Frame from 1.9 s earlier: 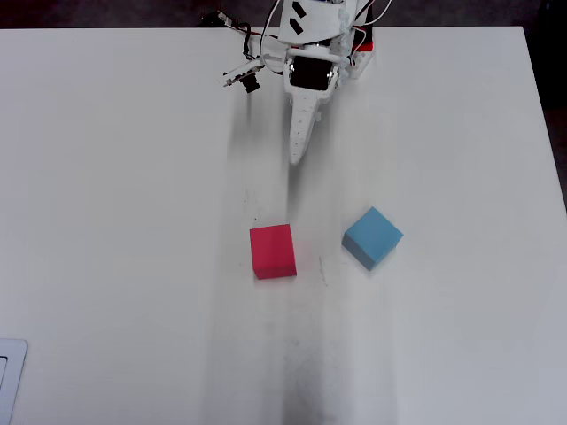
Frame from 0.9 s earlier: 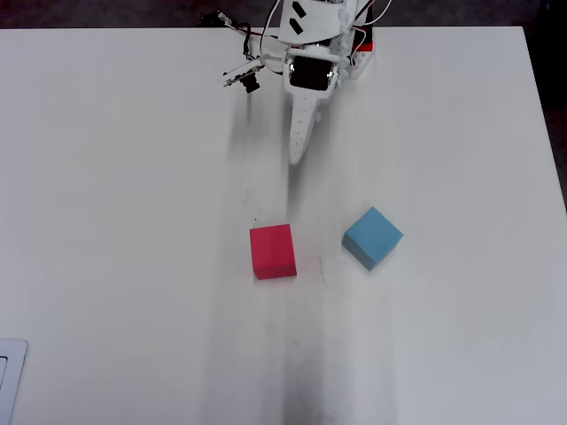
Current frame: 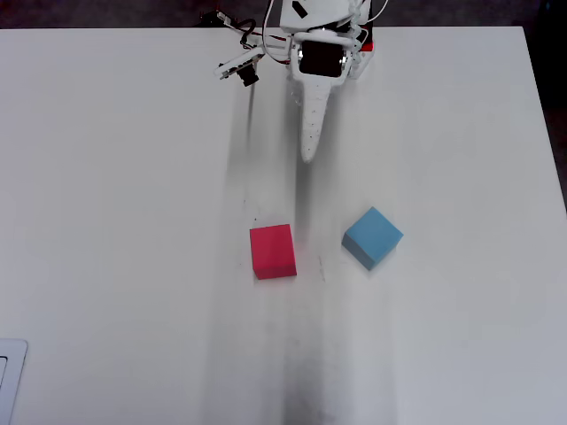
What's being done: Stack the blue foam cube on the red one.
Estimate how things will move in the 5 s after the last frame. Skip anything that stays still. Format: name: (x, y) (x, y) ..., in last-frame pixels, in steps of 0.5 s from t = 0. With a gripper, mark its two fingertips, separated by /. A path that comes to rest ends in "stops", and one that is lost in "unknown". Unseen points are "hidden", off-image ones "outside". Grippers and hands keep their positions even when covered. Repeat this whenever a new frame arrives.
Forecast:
blue foam cube: (372, 238) (372, 238) (372, 238) (372, 238) (370, 237) (369, 239) (371, 245) (355, 234) (279, 207) (275, 217) (271, 227)
gripper: (312, 156)/(308, 157) (319, 208)/(325, 226) (360, 214)/(374, 239) (360, 207)/(376, 232) (360, 216)/(376, 243) (364, 223)/(375, 241) (369, 231)/(375, 244) (353, 220)/(356, 232) (288, 194)/(283, 206) (276, 212)/(270, 225) (279, 219)/(273, 232)

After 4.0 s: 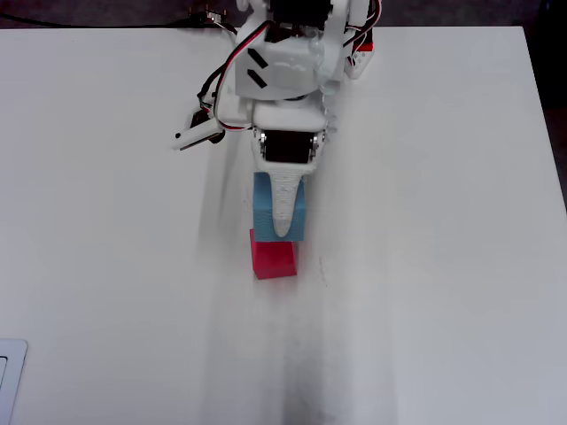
blue foam cube: (279, 207) (275, 217) (271, 227) (268, 237) stops
gripper: (288, 194)/(283, 206) (276, 212)/(270, 225) (279, 219)/(273, 232) (278, 223)/(272, 237) (278, 224)/(265, 252) (277, 199)/(262, 228) (285, 155)/(279, 162) (292, 155)/(292, 155) (299, 154)/(299, 154) (302, 155)/(302, 155) (302, 157)/(298, 158)

